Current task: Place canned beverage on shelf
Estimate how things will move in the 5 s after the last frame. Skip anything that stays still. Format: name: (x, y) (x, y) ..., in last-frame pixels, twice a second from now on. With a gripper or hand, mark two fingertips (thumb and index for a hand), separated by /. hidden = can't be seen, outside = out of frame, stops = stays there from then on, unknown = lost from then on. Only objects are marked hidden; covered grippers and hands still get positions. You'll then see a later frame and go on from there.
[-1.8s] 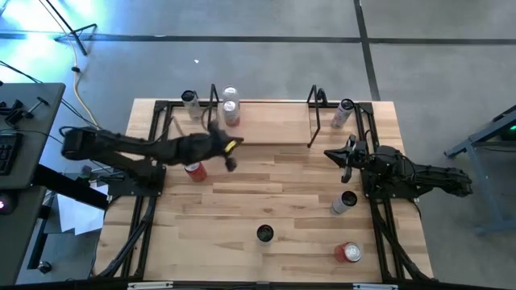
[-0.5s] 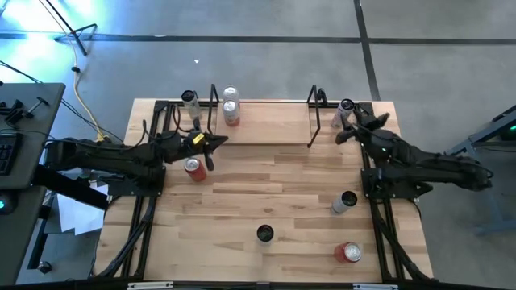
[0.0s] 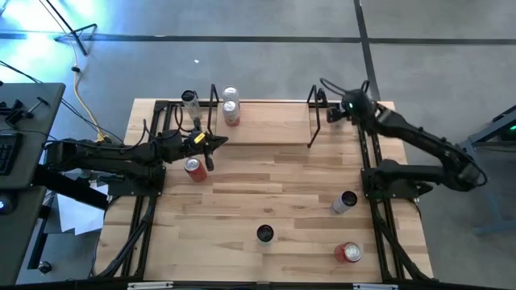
silver can with black lid: (343, 114) (343, 114) (343, 114) (345, 114) (341, 108) (315, 95) (270, 92) (257, 96) (250, 98) stops
human hand: outside outside outside outside outside outside outside (274, 273)/(282, 264) (266, 267)/(272, 258) stops
robot's right gripper: (334, 105)/(349, 103) (339, 104)/(354, 102) (338, 105)/(353, 103) (341, 104)/(353, 103) (346, 97)/(359, 94) (308, 81)/(320, 72) (260, 88)/(266, 75) (250, 94)/(254, 82) (244, 96)/(248, 84) (244, 97)/(247, 86) (242, 96)/(247, 82)

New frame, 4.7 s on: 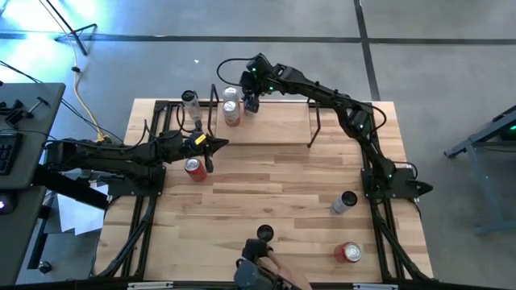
human hand: (260, 259)/(268, 251) (267, 268)/(272, 260) (274, 276)/(275, 268) (278, 282)/(276, 274) outside outside outside outside outside outside outside
robot's left gripper: (229, 141)/(229, 141) (229, 142)/(229, 142) (229, 143)/(229, 143) (228, 146)/(228, 146) (219, 140)/(219, 140) (194, 110)/(194, 110) (190, 99)/(192, 102) (182, 90)/(192, 98) stops
robot's right gripper: (242, 98)/(246, 84) (241, 95)/(246, 80) (244, 89)/(248, 73) (249, 87)/(249, 85) (261, 98)/(261, 98) (288, 117)/(288, 117) (288, 127)/(288, 127) stops

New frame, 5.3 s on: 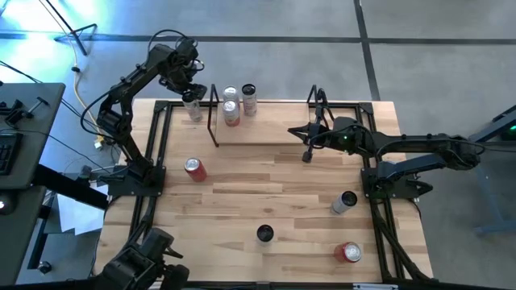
silver can with black lid: (192, 106) (192, 106) (192, 106) (192, 106) (192, 106) (192, 106) (192, 106) (190, 108) (183, 115) (176, 122) (187, 130)
robot's left gripper: (183, 94)/(194, 99) (182, 94)/(194, 99) (182, 94)/(194, 99) (183, 93)/(195, 99) (182, 93)/(195, 100) (182, 94)/(196, 100) (183, 97)/(195, 103) (185, 98)/(194, 103) (170, 97)/(181, 102) (158, 113)/(169, 116) (169, 123)/(178, 128)

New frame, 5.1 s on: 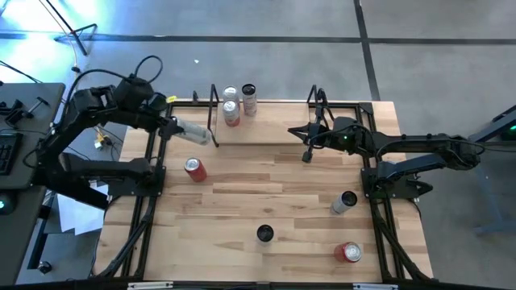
silver can with black lid: (190, 132) (214, 126) (239, 120) (246, 112) (249, 109) (248, 114) stops
robot's left gripper: (173, 124)/(182, 129) (212, 120)/(222, 126) (234, 110)/(245, 115) (236, 104)/(246, 108) (238, 101)/(249, 104) (238, 106)/(249, 109) (237, 105)/(249, 110) (239, 105)/(251, 112) (238, 104)/(253, 112) (233, 93)/(247, 104) (243, 83)/(256, 98)

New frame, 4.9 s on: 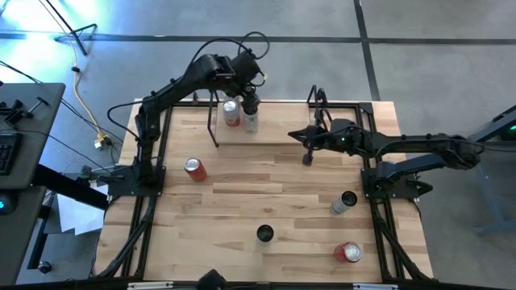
robot's left gripper: (236, 85)/(249, 99) (244, 98)/(253, 114) (227, 104)/(235, 120) (235, 100)/(238, 104) (243, 98)/(243, 98) (244, 101)/(244, 101) (246, 105)/(246, 105) (245, 108)/(245, 108) (237, 109)/(237, 109) (236, 125)/(236, 125) (245, 127)/(245, 127)
robot's right gripper: (288, 134)/(288, 134) (273, 132)/(273, 132) (259, 127)/(259, 127) (252, 125)/(252, 125) (253, 123)/(253, 123) (252, 123)/(252, 123) (254, 120)/(254, 120) (258, 116)/(258, 116) (260, 115)/(260, 115) (257, 113)/(257, 113) (256, 111)/(256, 111)

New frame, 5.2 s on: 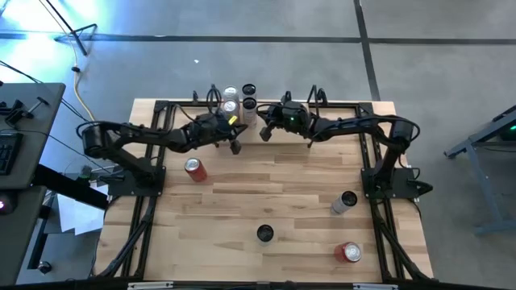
robot's left gripper: (247, 126)/(247, 126) (257, 123)/(257, 123) (255, 116)/(255, 116) (258, 121)/(258, 121) (247, 136)/(247, 136) (240, 154)/(240, 154) stops
robot's right gripper: (257, 112)/(257, 112) (265, 105)/(265, 105) (266, 106)/(266, 106) (267, 107)/(267, 107) (269, 128)/(269, 128) (278, 171)/(278, 171) (278, 218)/(272, 202) (274, 236)/(265, 221) (267, 241)/(258, 226) (268, 241)/(259, 225) (267, 228)/(264, 217)

